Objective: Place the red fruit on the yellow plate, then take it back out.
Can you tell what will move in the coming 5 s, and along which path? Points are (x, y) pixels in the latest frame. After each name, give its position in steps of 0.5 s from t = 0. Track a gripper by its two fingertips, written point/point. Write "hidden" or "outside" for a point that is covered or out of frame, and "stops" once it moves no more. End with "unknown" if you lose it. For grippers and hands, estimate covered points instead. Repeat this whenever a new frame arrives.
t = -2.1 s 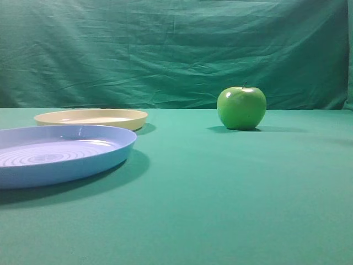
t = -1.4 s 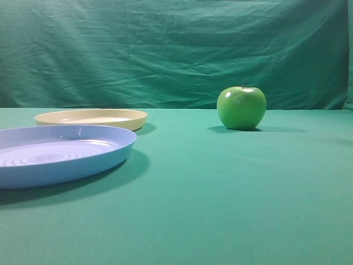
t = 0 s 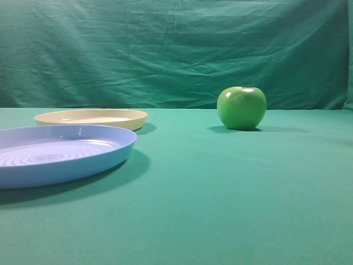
red peach: hidden hidden hidden hidden hidden (316, 39) (185, 22) (111, 92) (100, 106) (97, 112) (97, 112)
black robot gripper: outside outside outside outside outside (301, 44)/(327, 40) (175, 23)/(195, 22) (102, 94)/(121, 92) (91, 84)/(119, 83) (89, 66)/(126, 66) outside

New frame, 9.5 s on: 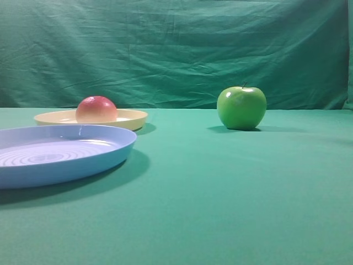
red peach: (97, 112) (97, 112) (97, 112) (97, 112) (97, 112) (97, 112) (97, 112) (101, 109) (105, 106) hidden hidden
black robot gripper: outside outside outside outside outside (97, 61)/(110, 61) (75, 93)/(114, 90) (85, 110)/(113, 105) (95, 106)/(113, 103) outside outside

